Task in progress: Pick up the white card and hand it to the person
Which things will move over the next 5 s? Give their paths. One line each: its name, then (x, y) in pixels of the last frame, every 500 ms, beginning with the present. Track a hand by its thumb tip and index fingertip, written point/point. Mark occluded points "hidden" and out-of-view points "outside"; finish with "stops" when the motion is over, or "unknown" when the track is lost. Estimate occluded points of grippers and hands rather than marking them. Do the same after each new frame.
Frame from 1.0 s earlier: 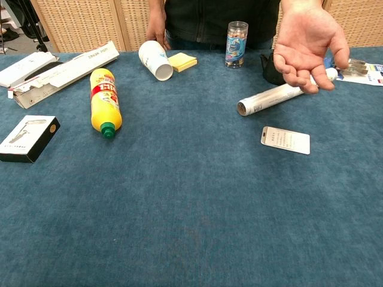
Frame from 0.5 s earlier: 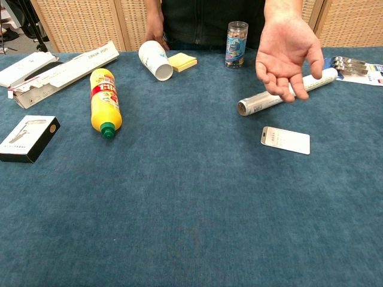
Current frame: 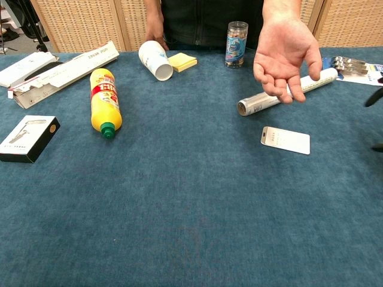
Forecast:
white card: (285, 141) (285, 141) (285, 140) (285, 140) (290, 144) (332, 136) hidden (382, 2) (282, 33) (263, 56) (256, 65)
robot hand: (371, 148)/(365, 106) (317, 151)/(315, 115) (297, 154)/(296, 119) (290, 155)/(293, 132) (295, 158)/(299, 137) (338, 152)/(341, 126) outside outside (294, 56)/(294, 19) (300, 65)/(306, 5) outside
human hand on the right: (315, 80)/(301, 101) (308, 76)/(294, 97) (307, 75)/(293, 97) (304, 77)/(290, 99) (303, 78)/(290, 99) (303, 80)/(290, 100) (306, 82)/(293, 102) (312, 79)/(298, 99) (314, 77)/(300, 97) (307, 77)/(293, 96) (306, 77)/(291, 94)

